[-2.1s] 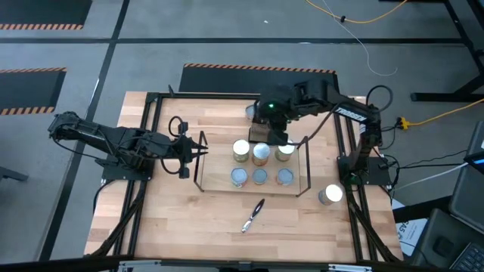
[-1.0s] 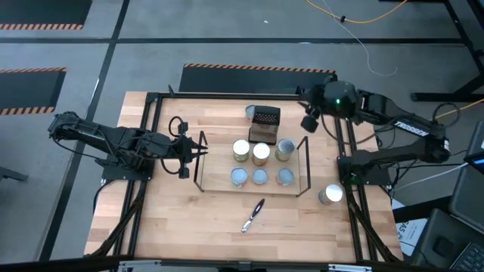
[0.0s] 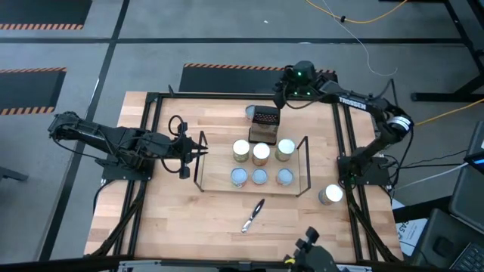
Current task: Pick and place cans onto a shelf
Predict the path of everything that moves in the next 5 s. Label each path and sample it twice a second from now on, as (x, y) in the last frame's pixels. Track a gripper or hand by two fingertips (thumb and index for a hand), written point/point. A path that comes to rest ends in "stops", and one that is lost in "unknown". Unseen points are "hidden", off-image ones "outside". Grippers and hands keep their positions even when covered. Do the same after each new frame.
robot's right gripper: (272, 88)/(275, 85) (263, 92)/(265, 89) (259, 99)/(261, 96) (257, 100)/(259, 98) (254, 103)/(256, 100) (255, 105)/(257, 102) (254, 107)/(257, 104) stops

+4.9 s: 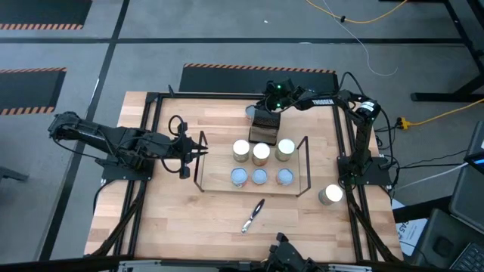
robot's right gripper: (255, 110)/(257, 107) (256, 111)/(258, 108) (256, 111)/(258, 108) (256, 110)/(258, 108) (256, 107)/(258, 105) (256, 106)/(258, 104) (257, 106)/(258, 104) (256, 106)/(257, 104) (257, 100)/(258, 99) (256, 101)/(258, 99) (256, 105)/(258, 102)

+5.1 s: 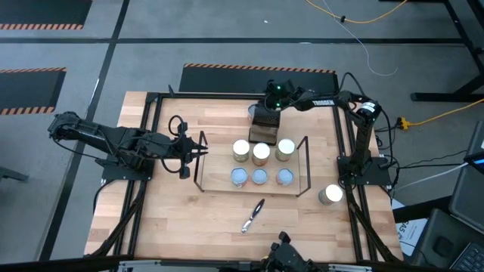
small red and white can: (254, 113) (254, 113) (254, 113) (254, 113) (257, 100) (264, 91) (270, 81) (256, 105) (236, 138) (217, 167) (213, 173)
passer-by's hand: outside outside outside outside outside outside (341, 22)/(338, 29) (277, 29)/(277, 35) (197, 38)/(200, 43) (114, 40)/(121, 43) outside
robot's left gripper: (208, 149)/(209, 152) (208, 149)/(209, 152) (208, 149)/(209, 152) (208, 149)/(209, 152) (208, 149)/(209, 152) (208, 149)/(209, 152) (208, 149)/(209, 152) (208, 149)/(209, 152) (208, 149)/(209, 153) (208, 149)/(208, 152) (197, 148)/(197, 151)
robot's right gripper: (255, 106)/(258, 103) (256, 107)/(259, 104) (256, 108)/(257, 107) (256, 106)/(256, 106) (259, 93)/(260, 93) (271, 71)/(271, 71) (281, 65)/(282, 65) (257, 104)/(257, 104) (236, 138)/(236, 138) (216, 155)/(216, 155) (209, 164)/(209, 163)

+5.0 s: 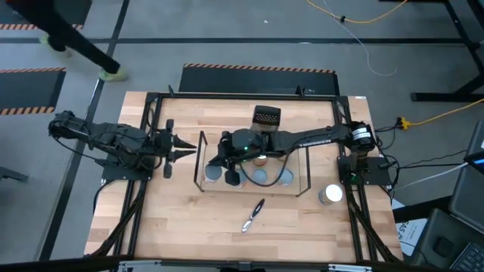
robot's right gripper: (209, 164)/(209, 163) (213, 161)/(213, 161) (213, 165)/(213, 165) (213, 165)/(213, 165) (213, 167)/(213, 164) (214, 167)/(214, 164) (230, 167)/(229, 163) (282, 194)/(282, 191) (318, 210)/(319, 207) (332, 203)/(333, 200) (332, 203)/(333, 200)

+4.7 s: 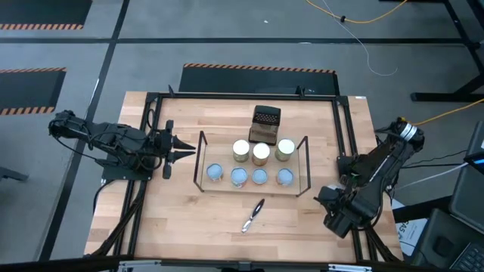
tall can with teal label: (330, 195) (330, 195) (330, 195) (330, 196) (330, 196) (314, 223) (260, 217) (243, 209) (241, 207) stops
robot's right gripper: (333, 203)/(334, 200) (332, 203)/(333, 200) (331, 202)/(332, 199) (331, 200)/(332, 198) (332, 202)/(332, 202) (321, 223)/(321, 223) (269, 222)/(269, 222) (248, 211)/(248, 211) (248, 210)/(248, 210) (249, 211)/(248, 210) (252, 210)/(251, 208)

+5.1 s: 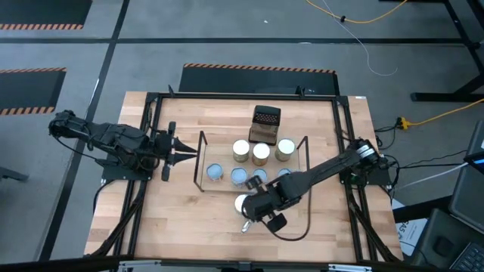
tall can with teal label: (244, 204) (244, 204) (244, 204) (244, 204) (244, 204) (244, 204) (244, 204) (244, 204) (245, 204) (243, 195) (232, 161)
robot's left gripper: (198, 152)/(197, 156) (222, 173)/(222, 176) (253, 214)/(252, 217) (259, 224)/(258, 232) (249, 209)/(249, 217) (250, 208)/(251, 216) (249, 209)/(250, 216) (249, 212)/(249, 212) (249, 211)/(249, 212) (245, 207)/(245, 207) (230, 168)/(230, 168)
robot's right gripper: (256, 208)/(255, 206) (275, 195)/(274, 193) (294, 181)/(293, 179) (304, 175)/(303, 173) stops

